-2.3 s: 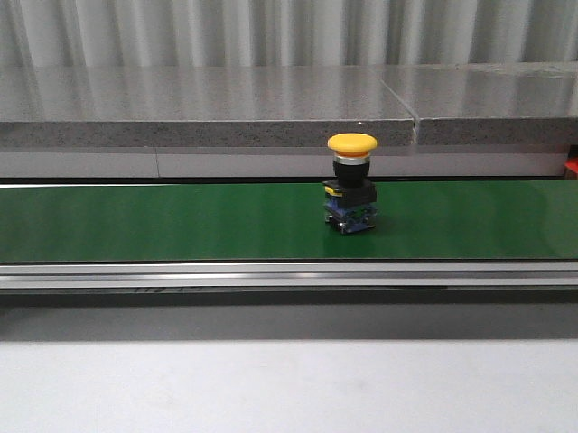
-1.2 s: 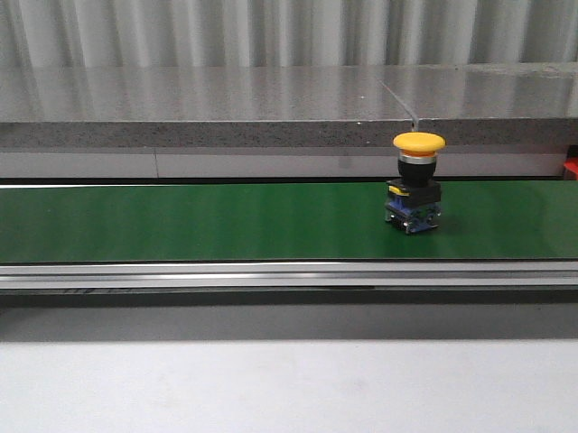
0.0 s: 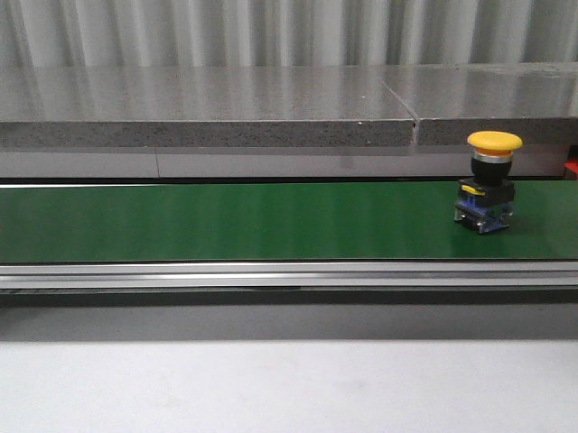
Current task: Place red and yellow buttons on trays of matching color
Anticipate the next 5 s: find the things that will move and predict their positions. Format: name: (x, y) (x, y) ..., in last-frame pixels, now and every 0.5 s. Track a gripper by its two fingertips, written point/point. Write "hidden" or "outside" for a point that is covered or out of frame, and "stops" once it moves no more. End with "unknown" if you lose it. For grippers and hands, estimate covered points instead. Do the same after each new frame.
yellow push button: (487, 183) (515, 183) (544, 183) (550, 173) hidden hidden hidden hidden hidden hidden hidden
robot's right gripper: outside (535, 89)/outside (521, 148)/(563, 149) (536, 119)/(574, 122) outside outside stops

